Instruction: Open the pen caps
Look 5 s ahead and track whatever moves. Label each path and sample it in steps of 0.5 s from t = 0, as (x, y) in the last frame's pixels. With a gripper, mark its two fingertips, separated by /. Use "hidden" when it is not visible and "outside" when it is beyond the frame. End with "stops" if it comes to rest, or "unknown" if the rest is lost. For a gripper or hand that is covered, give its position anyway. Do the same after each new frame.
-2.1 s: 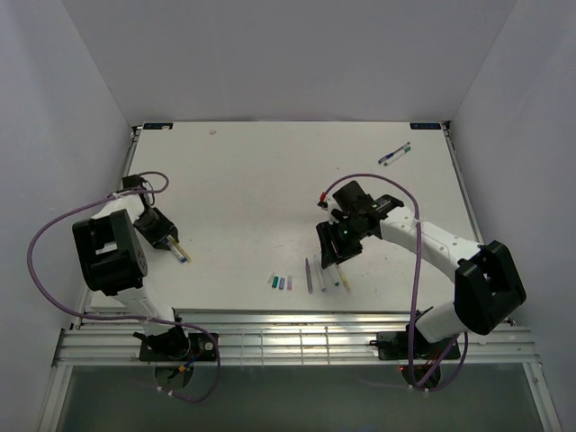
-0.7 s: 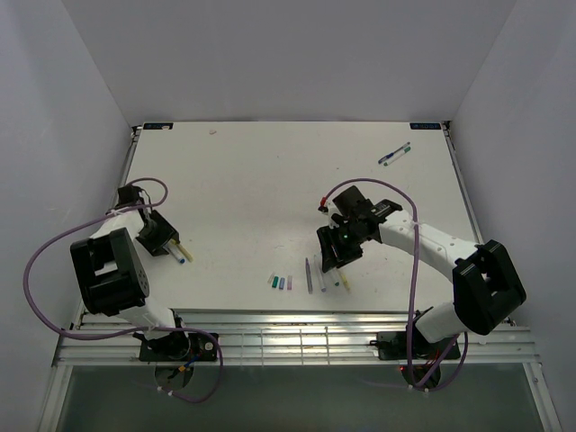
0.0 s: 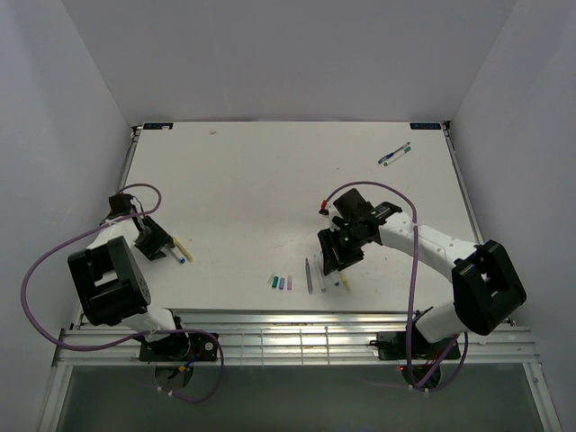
white marker with blue end: (170, 245) (167, 247) (166, 248) (176, 211) (238, 204) (263, 202) (275, 203) (276, 205) (280, 208) (282, 213) (288, 212)
blue marker cap: hidden hidden hidden hidden (227, 184) (252, 182) (264, 183) (263, 185) (268, 189) (269, 194) (272, 195)
robot's left gripper: (165, 253)/(173, 245) (167, 252)/(170, 248) (165, 252)/(167, 250) (175, 213)/(177, 211) (260, 210)/(261, 208) (274, 203)/(276, 201) (277, 205)/(279, 202) (275, 208)/(279, 204) (263, 200)/(274, 188) (272, 195)/(275, 192) (274, 191)/(277, 188)
robot's right gripper: (325, 273)/(337, 269) (324, 272)/(336, 269) (324, 272)/(336, 268) (314, 254)/(325, 250) (281, 241)/(290, 241) (270, 226)/(278, 227) (271, 225)/(277, 226) (272, 224)/(274, 224) (280, 231)/(282, 231) (281, 236)/(283, 236) (292, 228)/(295, 227)

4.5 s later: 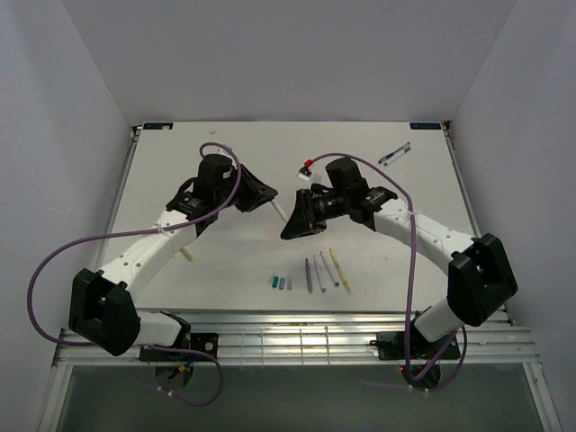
white marker with blue end: (282, 213) (288, 212) (296, 212) (307, 213) (319, 214) (326, 217) (325, 221) stops
blue marker cap: (269, 194) (272, 195) (274, 201) (274, 214) (274, 227) (271, 238) (271, 241) (274, 244) stops
robot's left gripper: (272, 195)/(275, 192) (274, 191)/(277, 188) (273, 188)/(277, 185) (246, 179)/(249, 176) (267, 216)/(271, 214) (272, 239)/(276, 238) (270, 242)/(274, 241) (268, 243)/(277, 240) (264, 240)/(277, 236) (240, 214)/(253, 207) (175, 234)/(186, 226)
robot's right gripper: (281, 236)/(283, 236) (292, 228)/(295, 227) (294, 228)/(296, 226) (289, 242)/(291, 242) (319, 231)/(322, 230) (329, 230)/(332, 229) (329, 234)/(332, 233) (325, 235)/(332, 233) (322, 236)/(332, 232) (321, 230)/(335, 225) (319, 224)/(333, 219)

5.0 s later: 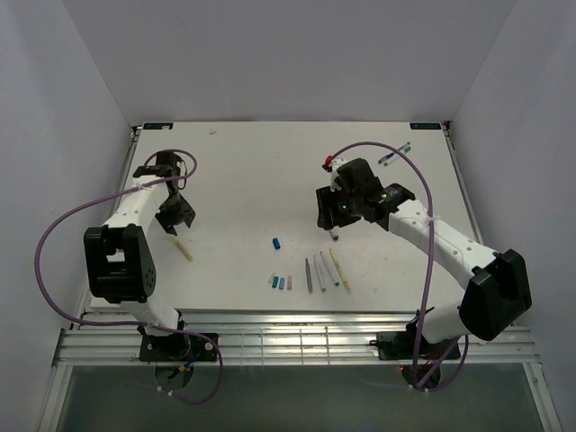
short yellow highlighter: (181, 248) (181, 248) (181, 248) (181, 248) (191, 238) (224, 220) (261, 221) (269, 222) (277, 223) (304, 216) (331, 208)
pale yellow highlighter cap: (172, 238) (172, 238) (172, 238) (172, 238) (182, 227) (215, 209) (252, 208) (258, 208) (264, 209) (263, 221) (262, 233)
robot's left gripper: (175, 234)/(186, 226) (165, 236)/(175, 229) (169, 239)/(178, 232) (168, 240)/(174, 236) (175, 233)/(175, 233) (224, 201)/(224, 201) (251, 202)/(251, 202) (254, 200)/(254, 200) (261, 207)/(261, 207) (245, 198)/(245, 198) (257, 229)/(257, 229)
robot's right gripper: (319, 224)/(333, 219) (325, 238)/(339, 233) (325, 238)/(339, 233) (325, 237)/(340, 232) (324, 235)/(339, 231) (282, 227)/(294, 224) (254, 222)/(264, 222) (259, 224)/(260, 224) (275, 228)/(277, 227) (274, 247)/(275, 246) (322, 213)/(324, 212)

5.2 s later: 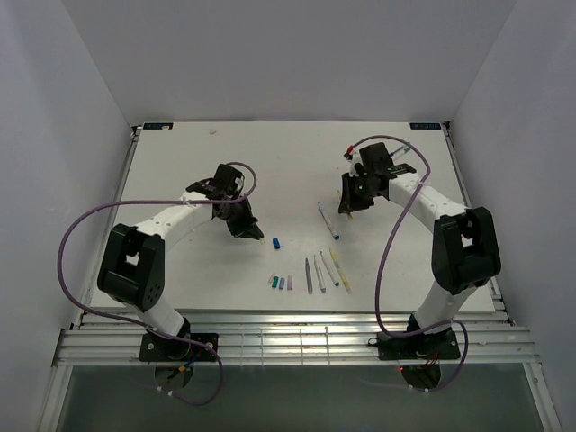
short yellow highlighter: (345, 204) (347, 208) (347, 214) (343, 222) stops
robot's left gripper: (261, 236)/(261, 236) (265, 244)/(265, 244) (265, 245)/(265, 245) (261, 247)/(269, 244) (257, 246)/(269, 241) (254, 229)/(266, 226) (259, 219)/(271, 216) stops
robot's right gripper: (340, 211)/(341, 211) (345, 216)/(346, 216) (344, 222)/(347, 222) (338, 224)/(345, 223) (338, 200)/(349, 200) (373, 155)/(391, 163) (382, 152)/(399, 162) (385, 157)/(399, 166) (390, 158)/(404, 166) (393, 162)/(406, 170) (393, 163)/(405, 171)

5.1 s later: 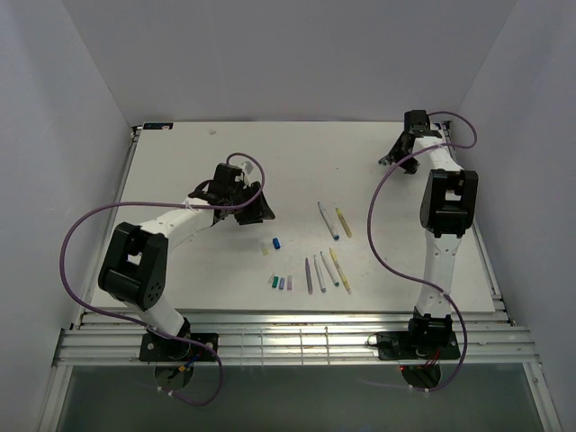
robot's left gripper: (263, 220)/(274, 216) (264, 220)/(275, 216) (264, 223)/(274, 219) (263, 222)/(274, 219) (261, 226)/(272, 222) (260, 229)/(270, 225) (259, 228)/(269, 224) (259, 231)/(269, 227) (259, 231)/(269, 226) (257, 233)/(268, 229) (256, 236)/(266, 232)
robot's right gripper: (394, 164)/(406, 172) (394, 146)/(407, 154) (387, 156)/(399, 163) (384, 159)/(396, 166) (384, 159)/(397, 165) (386, 159)/(395, 162) (386, 161)/(394, 164) (387, 163)/(392, 166) (381, 177)/(389, 179) (379, 189)/(392, 193) (383, 188)/(395, 192)

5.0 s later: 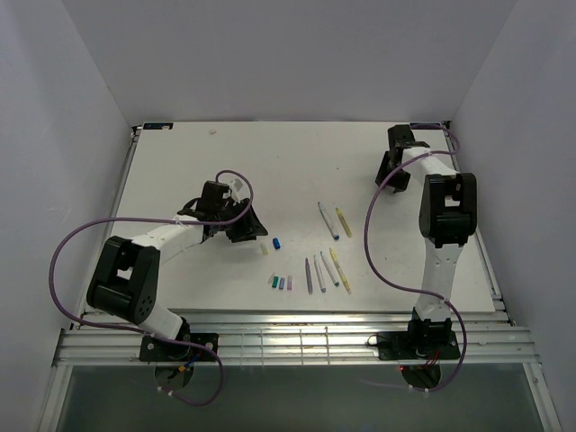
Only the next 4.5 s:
white marker with green cap: hidden (395, 173) (397, 172) (399, 180) (392, 186) (350, 209) (314, 229) (307, 236) (304, 238) (300, 240)
robot's left gripper: (256, 236)/(266, 232) (255, 238)/(265, 234) (255, 238)/(265, 234) (256, 235)/(266, 230) (261, 233)/(270, 226) (272, 218)/(281, 208) (286, 206)/(294, 195) (290, 206)/(298, 194) (284, 218)/(294, 206) (286, 224)/(297, 212)
robot's right gripper: (383, 188)/(395, 192) (385, 184)/(396, 187) (389, 180)/(394, 182) (392, 187)/(394, 187) (392, 188)/(394, 188) (337, 238)/(339, 238) (317, 242)/(318, 242) (310, 245)/(311, 245) (308, 245)/(309, 246) (304, 250)/(305, 250)

